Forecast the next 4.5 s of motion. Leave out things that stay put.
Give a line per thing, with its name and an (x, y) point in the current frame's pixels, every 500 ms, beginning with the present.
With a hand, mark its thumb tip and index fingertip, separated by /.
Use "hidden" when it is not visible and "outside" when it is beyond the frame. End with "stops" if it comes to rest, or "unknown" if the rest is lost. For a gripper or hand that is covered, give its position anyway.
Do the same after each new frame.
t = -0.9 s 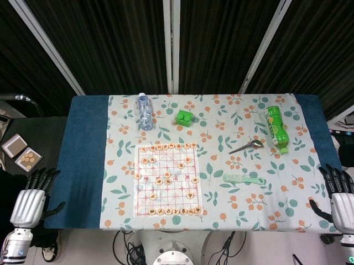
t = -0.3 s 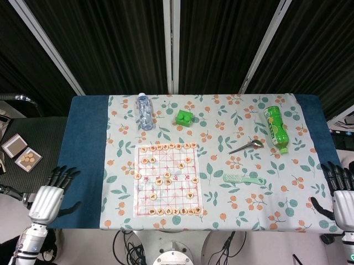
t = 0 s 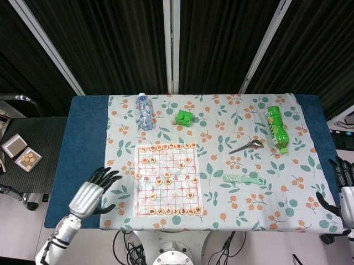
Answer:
round wooden Chinese chess piece: (153, 197) (153, 197) (153, 197) (153, 197) (153, 197) (154, 196) (151, 192) (145, 185) stops
left robot hand: (114, 205)/(122, 177) (143, 210)/(154, 187) (150, 206)/(159, 189) (150, 202)/(155, 190) (150, 202)/(154, 192) (151, 200)/(155, 192) (150, 196)/(153, 188) (144, 189)/(147, 182) (143, 187)/(146, 180) (144, 188)/(147, 179)
right robot hand: (318, 193)/(330, 160) (326, 192)/(341, 158) (326, 193)/(341, 158) (329, 193)/(345, 160) (327, 194)/(341, 161) stops

